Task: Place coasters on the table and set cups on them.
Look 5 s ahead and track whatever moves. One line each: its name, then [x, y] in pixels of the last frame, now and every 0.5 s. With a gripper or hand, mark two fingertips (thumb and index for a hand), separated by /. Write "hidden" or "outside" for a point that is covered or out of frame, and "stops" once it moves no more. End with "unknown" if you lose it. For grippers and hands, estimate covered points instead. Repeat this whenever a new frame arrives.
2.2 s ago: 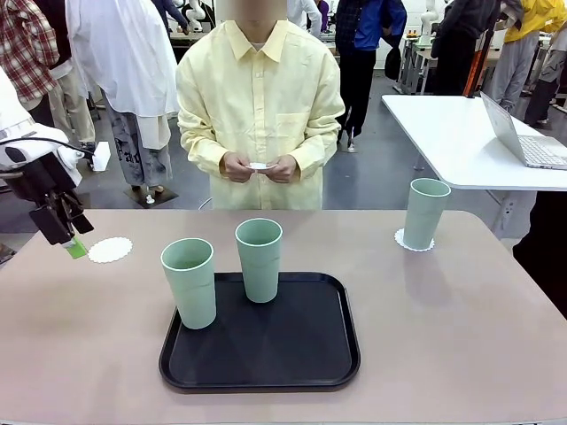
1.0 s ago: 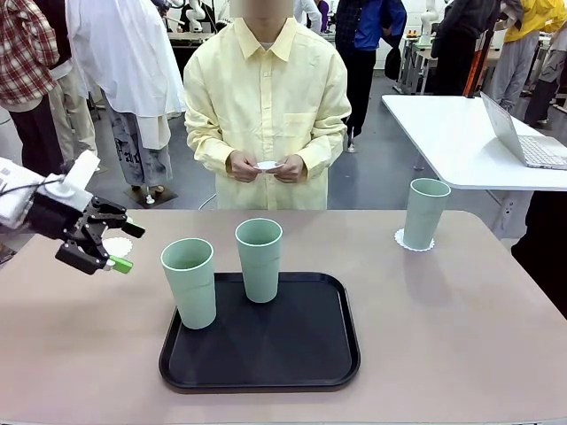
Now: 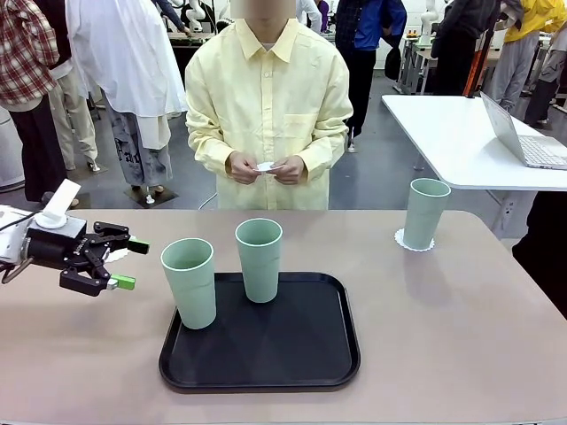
robot's left gripper: [135, 285]/[149, 251] [136, 286]/[150, 251] [135, 289]/[150, 256] [135, 299]/[149, 265] [142, 301]/[157, 269] [152, 302]/[168, 270] [165, 301]/[180, 270] [173, 307]/[189, 276] [183, 309]/[199, 277] [204, 294]/[204, 294] [197, 302]/[206, 285]

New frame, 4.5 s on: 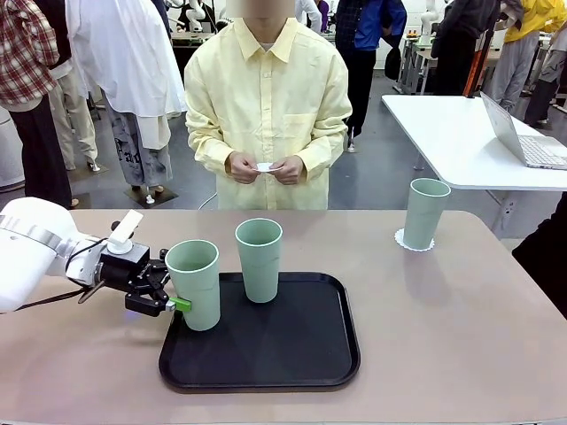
light green cup: [195, 283] [193, 282] [170, 225] [160, 197] [132, 189] [99, 184] [72, 180] [74, 179] [83, 188] [90, 197] [94, 205]
robot's left gripper: [204, 294]/[204, 294] [197, 302]/[206, 285] [169, 254]/[181, 227] [159, 218]/[171, 192] [156, 221]/[167, 196] [96, 212]/[101, 192] [78, 196]/[79, 180] [80, 196]/[80, 181] [86, 202]/[88, 188] [93, 209]/[95, 196] [98, 221]/[100, 205]

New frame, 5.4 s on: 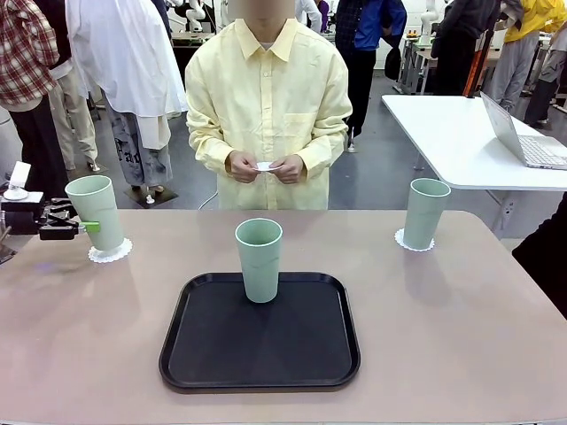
robot's left gripper: [100, 228]/[103, 211] [101, 230]/[104, 214] [102, 234]/[105, 218] [99, 238]/[103, 219] [97, 244]/[101, 225] [87, 252]/[91, 231] [56, 237]/[59, 213] [44, 207]/[39, 182] [19, 199]/[15, 171] [54, 199]/[41, 175] [47, 196]/[34, 171]

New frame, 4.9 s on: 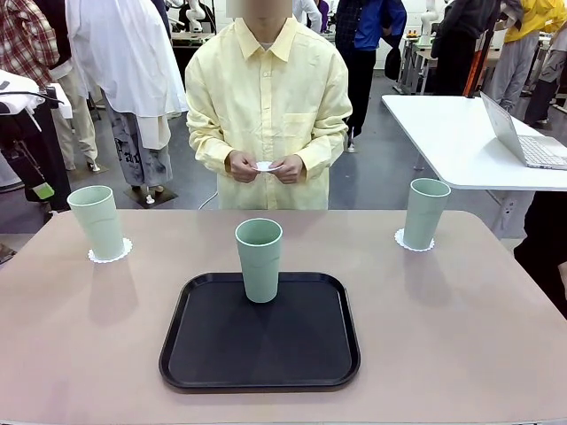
white scalloped paper coaster: [263, 166] [264, 166] [264, 166] [264, 166] [264, 166] [265, 166] [266, 166] [268, 183] [268, 203] [266, 220] [264, 238]
human hand on the left: [256, 166]/[260, 172] [257, 166]/[260, 172] [257, 166]/[260, 173] [257, 166]/[260, 173] [257, 166]/[260, 173] [258, 166]/[261, 171] [258, 164]/[261, 170] [267, 156]/[270, 163] [268, 153]/[271, 161] [264, 156]/[267, 164] [260, 159]/[263, 167]
human hand on the right: [269, 166]/[266, 172] [269, 166]/[266, 172] [269, 166]/[266, 173] [269, 166]/[266, 173] [270, 166]/[266, 173] [270, 166]/[267, 172] [273, 166]/[269, 172] [278, 183]/[276, 189] [275, 185]/[272, 193] [264, 173]/[260, 185] [253, 161]/[248, 176]
robot's left gripper: [48, 196]/[35, 171] [47, 196]/[35, 171] [46, 197]/[28, 177] [15, 186]/outside outside outside outside stops

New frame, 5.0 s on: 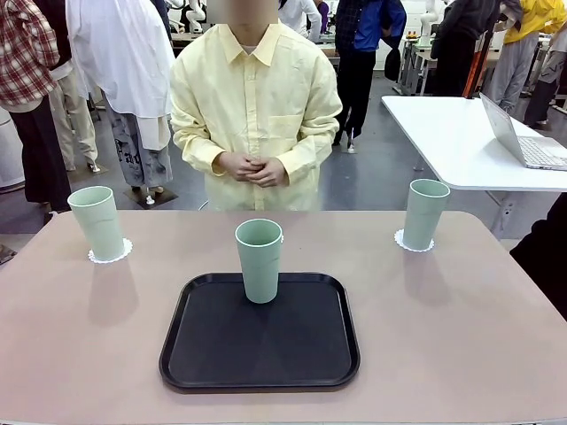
human hand on the left: [260, 159]/[263, 167] [259, 169]/[262, 176] [259, 178]/[261, 185] [255, 196]/[252, 204] [227, 209]/[223, 220] stops
human hand on the right: [253, 161]/[248, 176] [256, 170]/[250, 183] [259, 179]/[252, 191] [273, 197]/[272, 206] outside outside outside outside outside outside outside
robot's left gripper: outside outside outside [23, 133]/[19, 156] [111, 202]/[105, 195] [144, 227]/[138, 209] [144, 226]/[138, 208] [160, 228]/[156, 207] [193, 232]/[192, 205] [184, 244]/[194, 222] [191, 248]/[202, 226]

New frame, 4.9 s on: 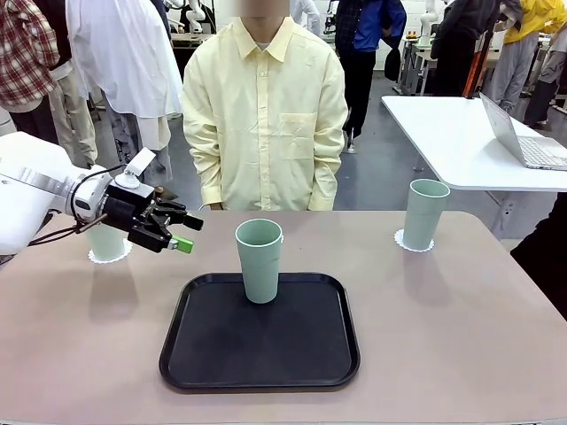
light green cup: [260, 259] [260, 259] [260, 259] [260, 259] [260, 259] [260, 259] [260, 259] [260, 259] [261, 257] [263, 238] [268, 200]
robot's left gripper: [192, 248]/[203, 227] [190, 248]/[200, 226] [206, 263]/[212, 238] [217, 280]/[223, 255] [230, 281]/[235, 255] [242, 282]/[246, 257] [251, 287]/[255, 261] [263, 286]/[266, 266] [269, 279]/[271, 271] [267, 268]/[270, 248] [274, 228]/[275, 211]

